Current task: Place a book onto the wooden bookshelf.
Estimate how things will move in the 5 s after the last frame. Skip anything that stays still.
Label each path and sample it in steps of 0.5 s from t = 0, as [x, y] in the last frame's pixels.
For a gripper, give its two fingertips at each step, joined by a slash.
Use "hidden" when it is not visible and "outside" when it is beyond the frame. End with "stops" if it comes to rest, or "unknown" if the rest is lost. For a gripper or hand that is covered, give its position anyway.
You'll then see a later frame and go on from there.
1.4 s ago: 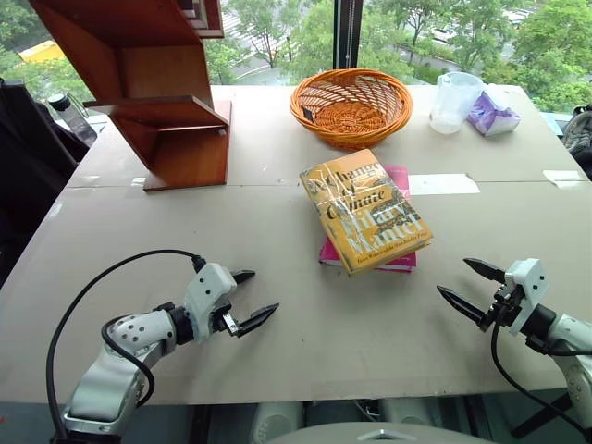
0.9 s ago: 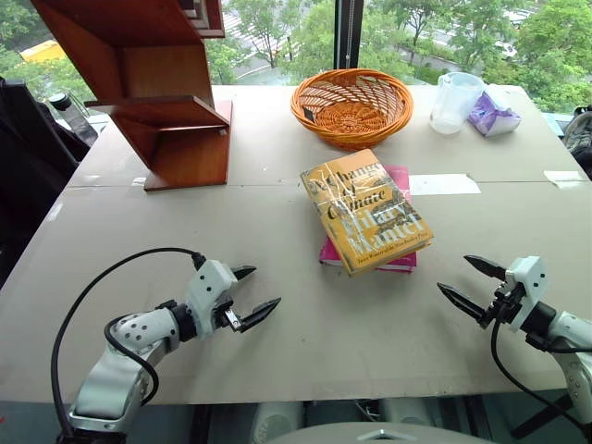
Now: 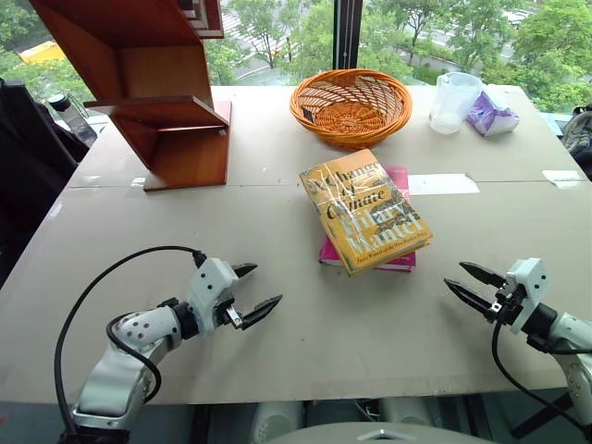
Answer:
yellow hardcover book: [364, 211] [359, 210] [355, 209] [347, 212] [339, 215] [330, 218] [340, 218] [320, 172] [235, 91] [167, 61] [160, 73]
left gripper: [258, 265]/[283, 295] [263, 239]/[284, 274] [242, 221]/[263, 260] [258, 228]/[275, 251] [285, 241]/[296, 243] [312, 253]/[318, 235] [322, 240]/[327, 224] [307, 202]/[309, 190] [217, 110]/[215, 94] [147, 70]/[143, 51] [144, 84]/[141, 64]
right gripper: [459, 263]/[443, 279] [446, 195]/[442, 199] [403, 168]/[400, 171] [398, 180]/[393, 195] [403, 197]/[396, 227] [409, 215]/[399, 259] [431, 234]/[411, 280] [453, 217]/[426, 260] [453, 175]/[432, 216] [449, 133]/[434, 174] [453, 122]/[436, 161]

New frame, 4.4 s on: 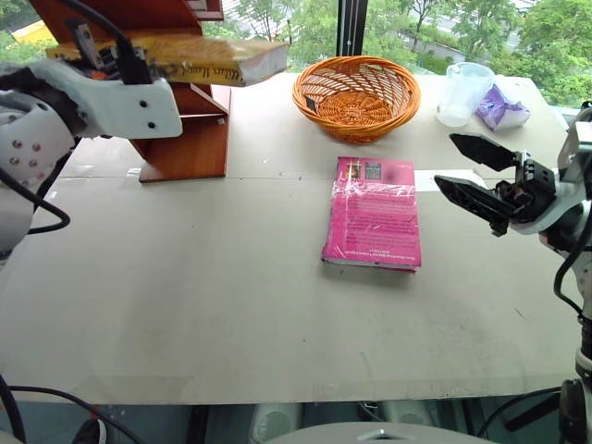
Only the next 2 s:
yellow hardcover book: [168, 58] [162, 71] [156, 75] [158, 75] [161, 76]
left gripper: [148, 67]/[143, 48] [145, 81]/[141, 61] [132, 100]/[115, 63] [107, 109]/[73, 50] [98, 115]/[56, 45]
right gripper: [449, 135]/[434, 177] [453, 124]/[436, 163] [456, 120]/[438, 159] stops

